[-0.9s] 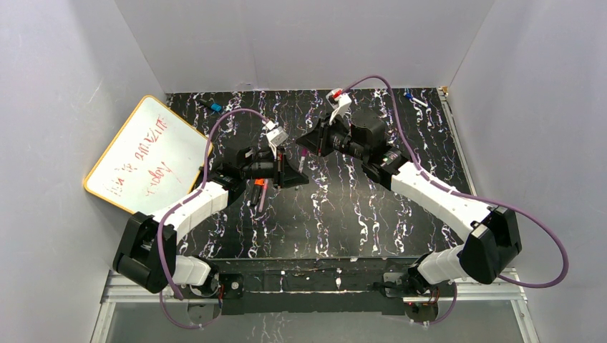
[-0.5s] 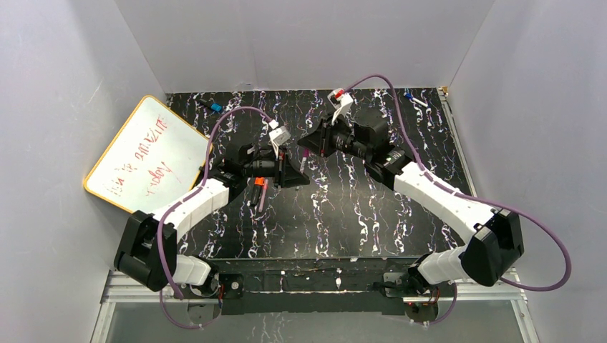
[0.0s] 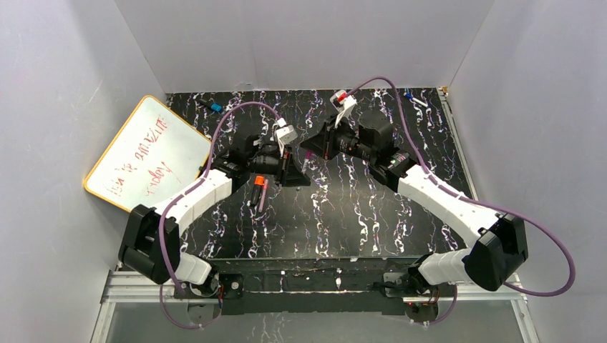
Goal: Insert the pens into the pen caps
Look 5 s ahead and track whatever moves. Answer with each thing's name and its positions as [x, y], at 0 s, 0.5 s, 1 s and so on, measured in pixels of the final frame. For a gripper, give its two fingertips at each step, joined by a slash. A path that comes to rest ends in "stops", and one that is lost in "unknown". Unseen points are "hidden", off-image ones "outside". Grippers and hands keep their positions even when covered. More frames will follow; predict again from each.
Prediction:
robot's left gripper: [310, 181]/[310, 181] [309, 181]/[310, 181] [309, 177]/[310, 178] [310, 172]/[311, 173] [311, 169]/[312, 170] [311, 169]/[313, 170] [312, 167]/[313, 169] [310, 169]/[312, 171] [307, 172]/[308, 174] stops

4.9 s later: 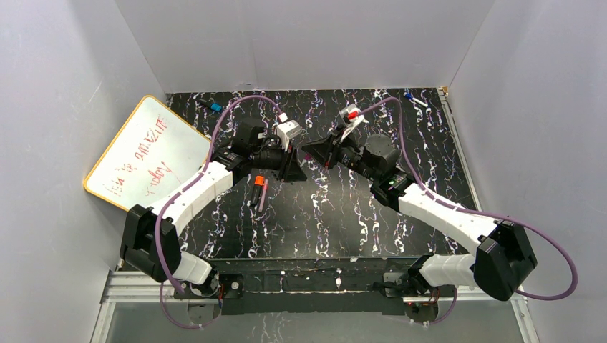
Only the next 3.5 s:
white pen: [298, 169] [298, 168] [298, 168] [295, 165] [289, 175] [284, 190] [280, 195] [280, 196]
magenta pen cap: [308, 155] [308, 155] [308, 154] [308, 149] [300, 158] [291, 172] hidden hidden
robot's left gripper: [305, 173]/[306, 174] [306, 171]/[307, 173] [306, 171]/[307, 172] [300, 172]/[301, 173] [305, 177]/[306, 178] [284, 191]/[285, 191] [276, 195]/[282, 195] [269, 162]/[295, 165]
robot's right gripper: [302, 149]/[304, 148] [302, 148]/[304, 147] [302, 149]/[304, 147] [294, 167]/[305, 160] [307, 136]/[324, 131] [327, 150]/[345, 143] [330, 155]/[348, 148] [334, 152]/[357, 146]

